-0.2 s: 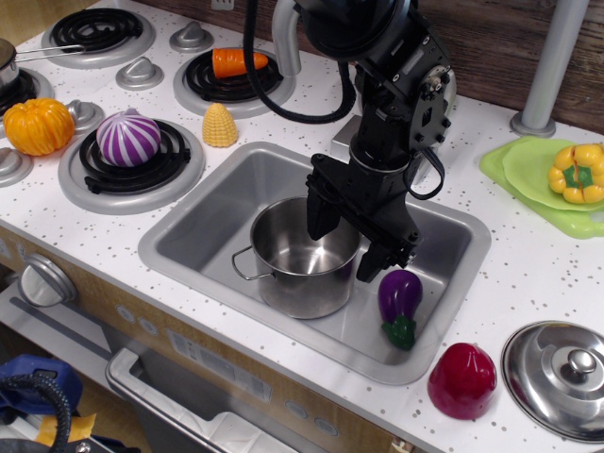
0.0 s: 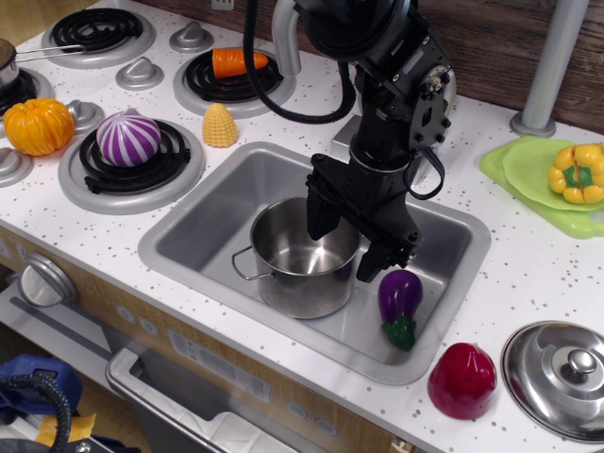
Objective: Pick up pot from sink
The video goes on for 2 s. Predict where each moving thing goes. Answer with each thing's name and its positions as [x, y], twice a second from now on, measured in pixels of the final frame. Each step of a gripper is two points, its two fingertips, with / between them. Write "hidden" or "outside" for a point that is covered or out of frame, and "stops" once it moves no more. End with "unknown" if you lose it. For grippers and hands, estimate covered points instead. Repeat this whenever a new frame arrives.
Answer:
steel pot: [304, 258] [304, 258] [300, 261] [297, 254] [311, 218]
black robot gripper: [316, 235]/[364, 278] [298, 262]/[344, 308] [296, 288]/[326, 320] [314, 285]/[327, 301] [342, 249]/[352, 262]

